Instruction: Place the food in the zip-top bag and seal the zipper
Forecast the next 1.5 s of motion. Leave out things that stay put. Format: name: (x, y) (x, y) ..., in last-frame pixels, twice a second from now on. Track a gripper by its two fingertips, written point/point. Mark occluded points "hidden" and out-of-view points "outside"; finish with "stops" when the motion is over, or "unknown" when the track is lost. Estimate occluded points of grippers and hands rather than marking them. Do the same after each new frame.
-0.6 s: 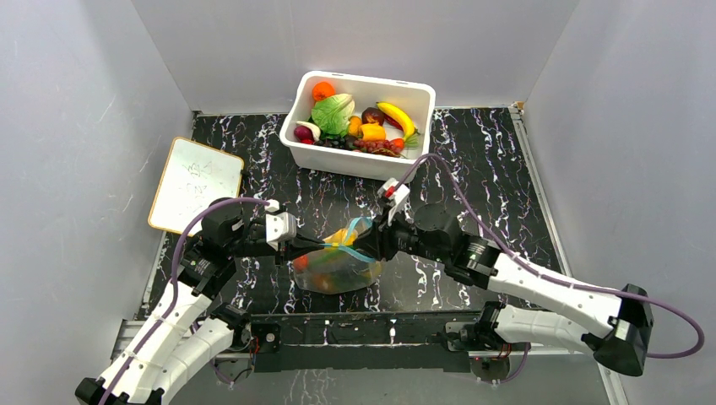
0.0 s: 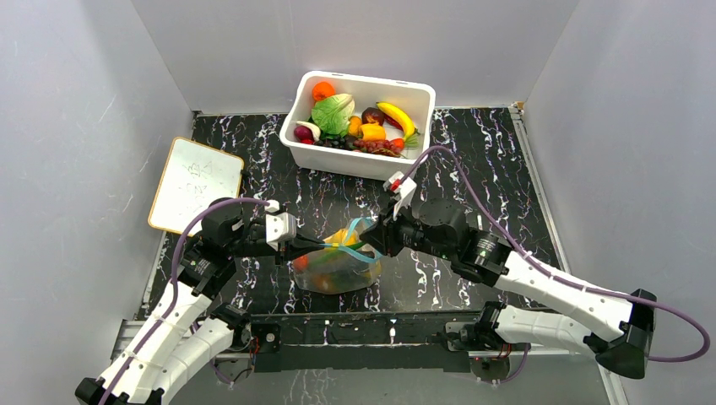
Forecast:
robot's right gripper: (360, 235)/(362, 233) (364, 238)/(370, 233) (351, 236)/(358, 215) (333, 253)/(334, 232)

